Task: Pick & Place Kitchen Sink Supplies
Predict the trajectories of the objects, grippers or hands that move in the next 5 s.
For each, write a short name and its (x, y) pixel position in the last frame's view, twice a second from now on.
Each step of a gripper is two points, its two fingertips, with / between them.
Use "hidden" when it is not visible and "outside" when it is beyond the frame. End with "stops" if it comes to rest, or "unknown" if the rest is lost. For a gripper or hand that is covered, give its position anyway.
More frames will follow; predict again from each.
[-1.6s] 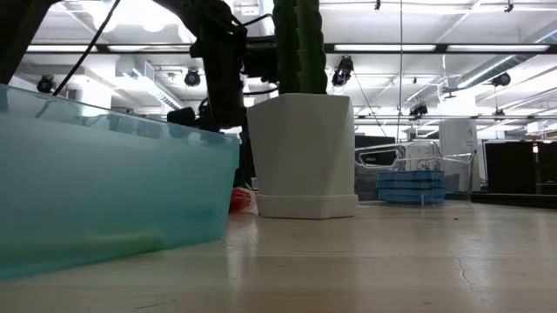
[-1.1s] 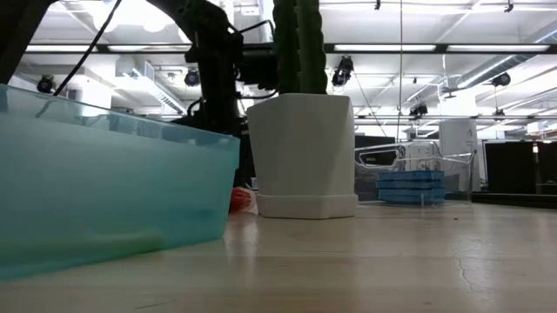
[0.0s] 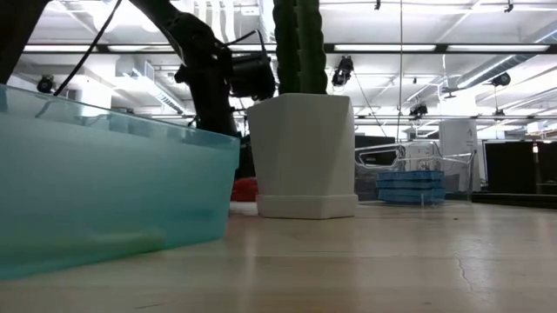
red and white dish brush: (252, 191) (262, 156) (270, 113) (277, 52) (282, 11) hidden hidden hidden hidden hidden hidden
robot's left gripper: (235, 193)/(239, 191) (248, 156)/(251, 154) (269, 111)/(271, 108) (274, 53)/(275, 50) outside outside outside outside outside outside outside

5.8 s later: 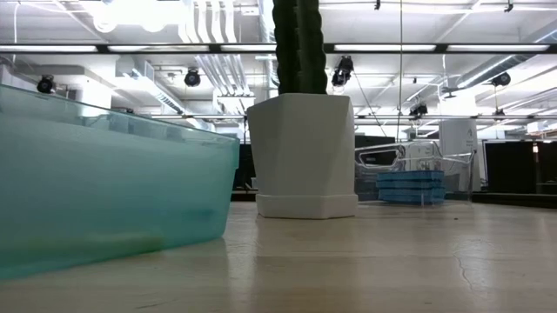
red and white dish brush: hidden hidden (148, 45) (131, 60) (113, 19) (109, 73) (113, 178) (113, 209) stops
translucent teal plastic bin: (113, 183) (113, 183) (113, 183) (121, 183) stops
robot's right gripper: outside outside (122, 71)/(126, 75) (121, 102)/(125, 106) (89, 48)/(95, 54) (113, 116)/(117, 118) (113, 141)/(126, 143) (117, 14)/(130, 33) outside outside outside

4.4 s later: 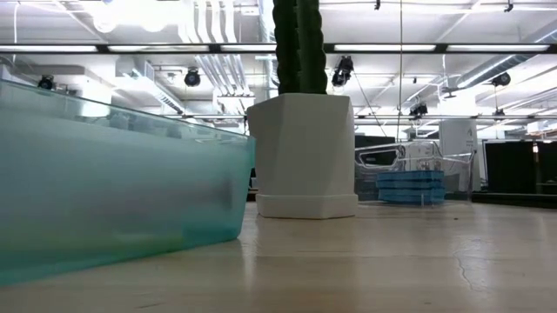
robot's left gripper: outside outside outside outside outside (143, 41)/(143, 41) (145, 58)/(145, 58) (145, 79)/(145, 79) stops
robot's right gripper: outside outside outside outside outside (446, 31)/(446, 31) (448, 73)/(448, 73) (448, 81)/(447, 81) stops

